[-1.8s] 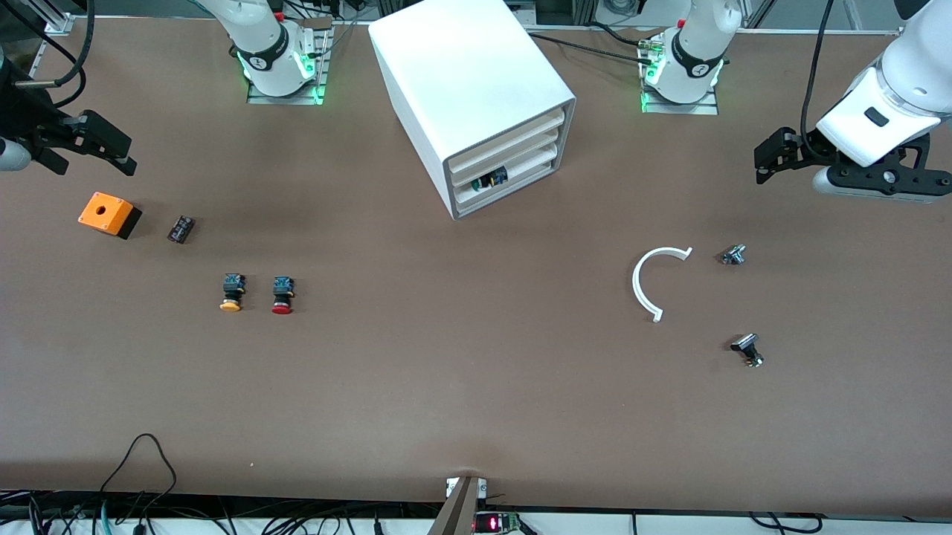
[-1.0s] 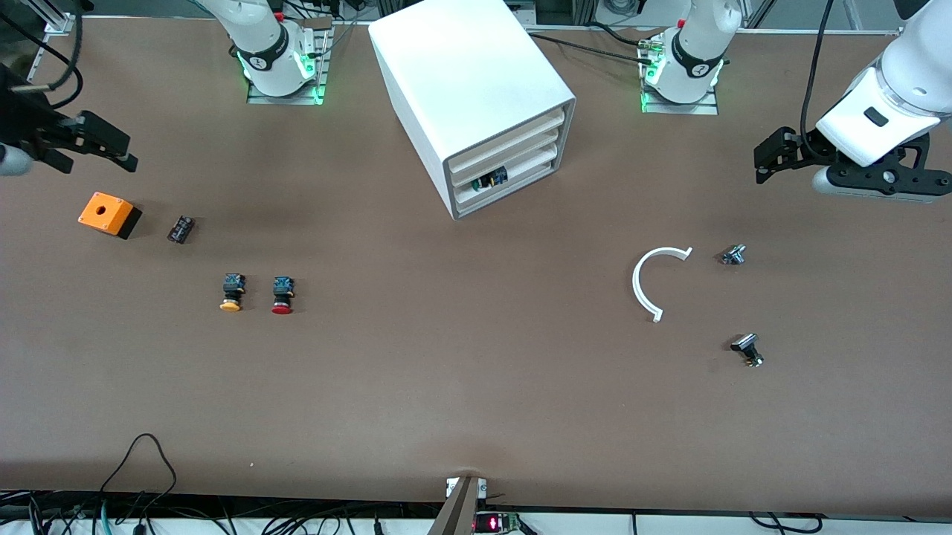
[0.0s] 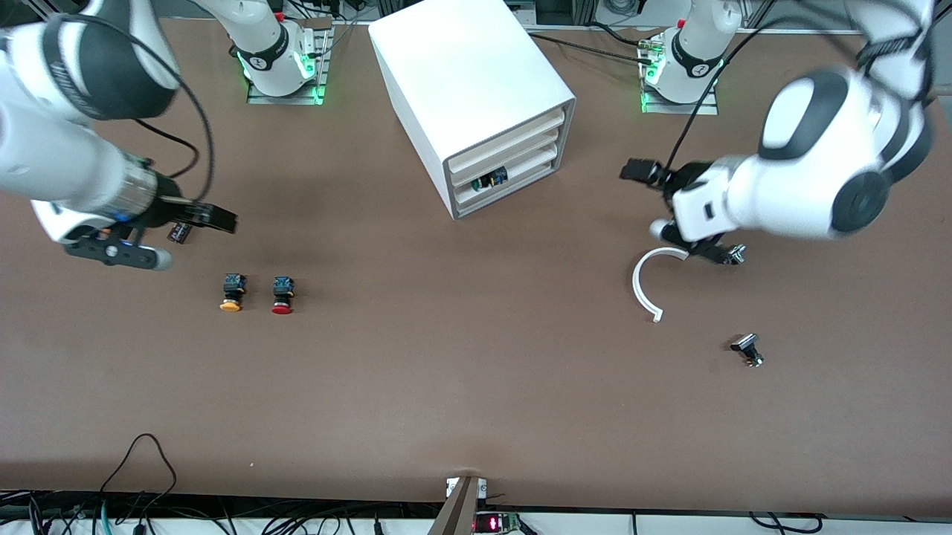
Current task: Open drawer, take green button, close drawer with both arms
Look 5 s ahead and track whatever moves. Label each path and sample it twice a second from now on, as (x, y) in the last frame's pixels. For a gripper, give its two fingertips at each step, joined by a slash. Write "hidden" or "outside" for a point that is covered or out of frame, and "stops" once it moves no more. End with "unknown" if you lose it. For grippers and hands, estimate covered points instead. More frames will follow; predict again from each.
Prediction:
green push button: (489, 180) (489, 180) (489, 180) (489, 180) (489, 180) (489, 180) (493, 187) (502, 201) (517, 233) stops
white drawer: (489, 143) (489, 143) (489, 143) (489, 143) (489, 143) (489, 143) (493, 149) (502, 164) (517, 194) stops
robot's left gripper: (622, 173)/(660, 192) (577, 205)/(599, 224) (559, 196)/(569, 215) (539, 185)/(548, 205) (524, 169)/(530, 183) (518, 162)/(523, 175) (514, 164)/(516, 167) (528, 188)/(529, 191) (544, 220)/(545, 223) (561, 232)/(570, 250) (594, 234)/(615, 253)
robot's right gripper: (183, 218)/(233, 228) (264, 241)/(308, 259) (292, 258)/(333, 278) (330, 245)/(368, 269) (351, 242)/(387, 267) (356, 243)/(392, 268) (364, 252)/(398, 281) (397, 263)/(424, 298) (452, 259)/(477, 295) (485, 243)/(511, 275) (486, 224)/(517, 251)

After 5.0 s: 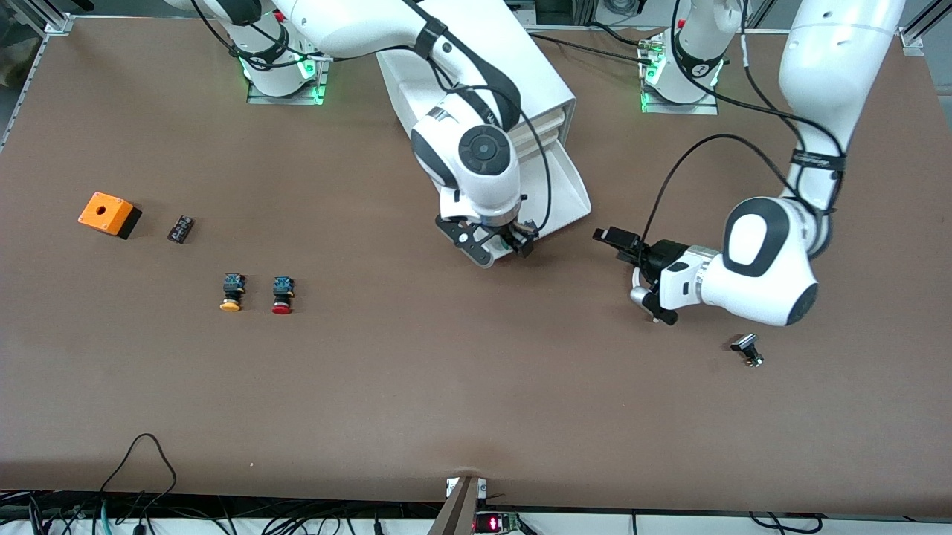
green push button: (518, 233) (518, 233) (518, 233) (520, 232) (500, 240) (436, 268) (344, 300) (329, 298) stops
white drawer: (518, 195) (518, 195) (518, 195) (518, 195) (518, 195) (518, 195) (518, 195) (513, 186) (502, 164) (497, 156) (492, 148)
robot's left gripper: (596, 234)/(617, 253) (620, 239)/(655, 254) (653, 258)/(698, 273) (655, 269)/(703, 279) (630, 282)/(676, 280) (583, 290)/(622, 277) (536, 267)/(572, 252) (519, 243)/(555, 229) (498, 220)/(534, 206) (484, 201)/(519, 188) (479, 195)/(514, 182)
robot's right gripper: (487, 223)/(518, 250) (505, 218)/(536, 242) (510, 222)/(535, 243) (518, 227)/(532, 238) (511, 237)/(525, 250) (424, 269)/(443, 275) (324, 304)/(343, 303) (317, 297)/(335, 295) (312, 298)/(339, 292) (266, 308)/(307, 297) (205, 282)/(252, 277)

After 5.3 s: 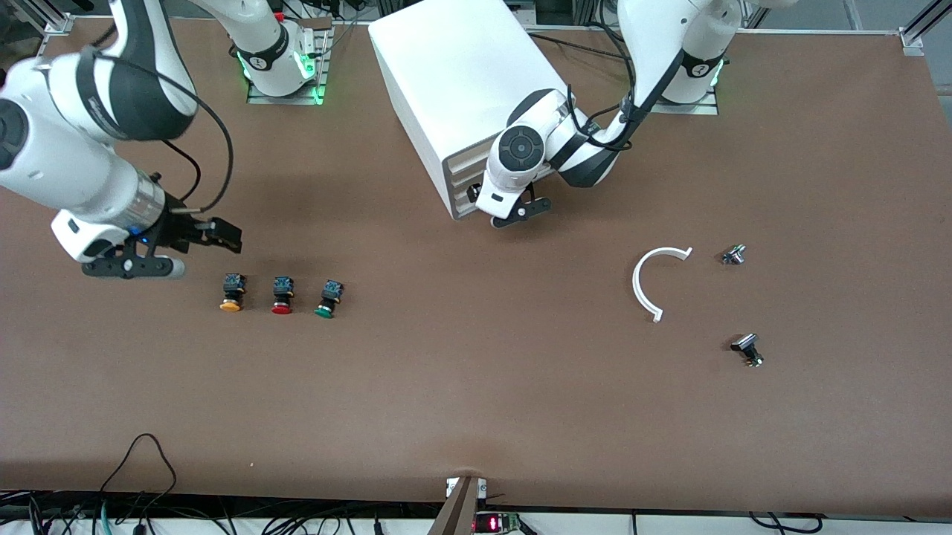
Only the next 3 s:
robot's left gripper: (479, 195)/(514, 182) (521, 222)/(560, 208) (598, 246)/(646, 235) (683, 233)/(738, 233) (766, 215)/(827, 220) (769, 201)/(829, 202) (769, 201)/(828, 200)
robot's right gripper: (188, 249)/(236, 249) (146, 202)/(200, 204) (117, 177)/(177, 180) (113, 173)/(169, 179) (108, 174)/(162, 181) (105, 175)/(160, 182) (95, 183)/(152, 187)

